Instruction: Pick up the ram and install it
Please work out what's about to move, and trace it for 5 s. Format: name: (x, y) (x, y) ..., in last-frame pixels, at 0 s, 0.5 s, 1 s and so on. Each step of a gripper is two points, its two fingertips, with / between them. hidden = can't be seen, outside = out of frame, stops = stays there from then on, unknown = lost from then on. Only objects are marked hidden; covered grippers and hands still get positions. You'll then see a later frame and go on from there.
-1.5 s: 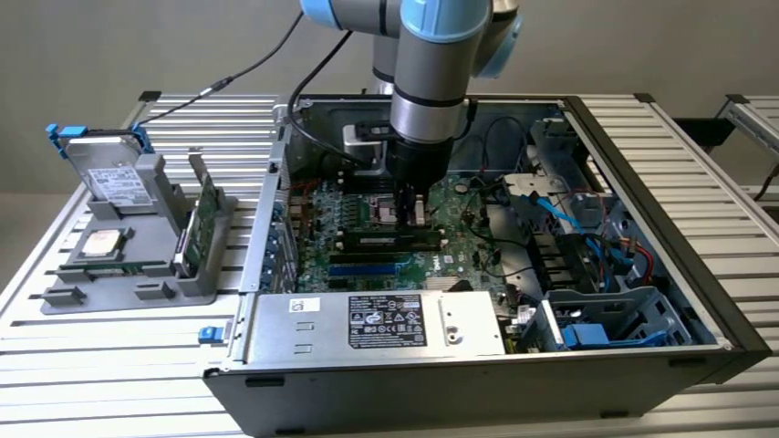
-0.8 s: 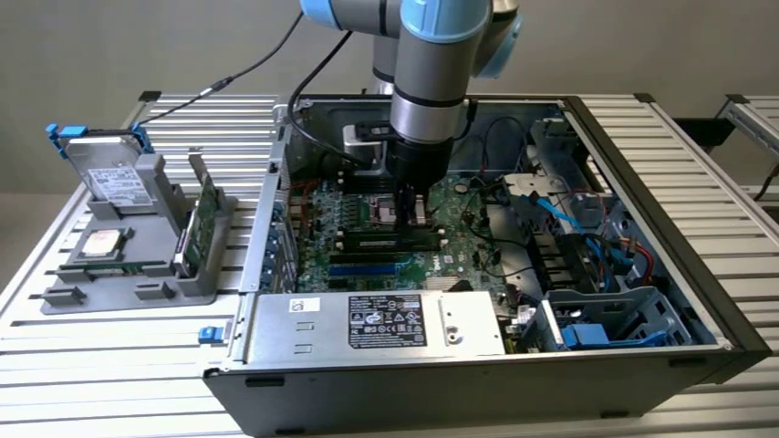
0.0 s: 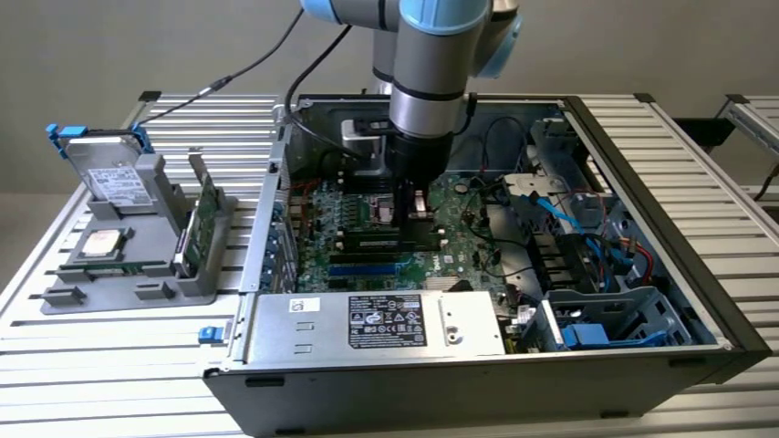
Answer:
gripper: (399, 226)/(404, 248) (396, 218)/(401, 240) (395, 214)/(399, 234) (396, 219)/(398, 229) (397, 224)/(397, 224) (397, 224)/(397, 224) (397, 224)/(397, 224) (397, 224)/(397, 224) (397, 227)/(397, 227) (397, 232)/(397, 232) (397, 234)/(397, 234)

